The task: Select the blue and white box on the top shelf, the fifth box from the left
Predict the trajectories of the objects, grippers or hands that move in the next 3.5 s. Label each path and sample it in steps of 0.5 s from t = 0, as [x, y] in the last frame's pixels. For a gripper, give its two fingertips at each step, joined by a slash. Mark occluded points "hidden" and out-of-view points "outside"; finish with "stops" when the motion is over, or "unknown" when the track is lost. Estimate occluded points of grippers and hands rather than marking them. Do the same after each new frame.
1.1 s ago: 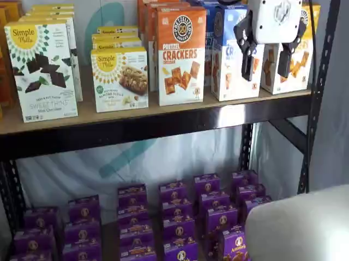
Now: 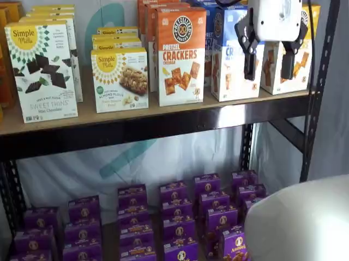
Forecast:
robot gripper: [251, 80]/[285, 79] [251, 80]/[284, 79] [248, 80]/[282, 78] [245, 78]/[278, 76] [242, 74]/[275, 73] [238, 71]/[270, 69] [237, 60]/[267, 56] [240, 53]/[269, 49]

